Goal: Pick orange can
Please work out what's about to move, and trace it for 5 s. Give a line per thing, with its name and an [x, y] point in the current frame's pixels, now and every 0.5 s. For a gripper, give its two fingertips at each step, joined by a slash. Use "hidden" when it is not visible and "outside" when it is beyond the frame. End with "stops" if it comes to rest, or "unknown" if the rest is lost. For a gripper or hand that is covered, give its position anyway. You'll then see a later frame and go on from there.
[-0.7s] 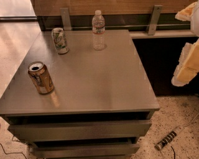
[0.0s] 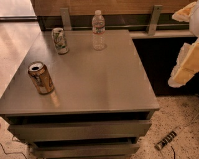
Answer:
robot gripper: [170, 84]/[173, 17] [148, 93]/[153, 28] [126, 101]/[132, 39] [108, 106]/[117, 45] [99, 102]/[111, 45] [85, 99]/[101, 45] [65, 97]/[83, 48] [51, 98]/[71, 52] [42, 98]/[62, 54] [35, 97]/[56, 55] [29, 97]/[51, 54]

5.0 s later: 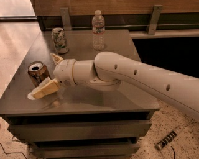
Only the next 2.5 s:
orange can: [41, 78] [41, 78] [40, 78] [39, 77] [38, 73] [37, 70]
robot gripper: [29, 97]/[51, 54] [27, 88]/[43, 60] [26, 83]/[39, 63] [26, 80]/[37, 63] [25, 77]/[37, 59] [24, 73]/[36, 55]

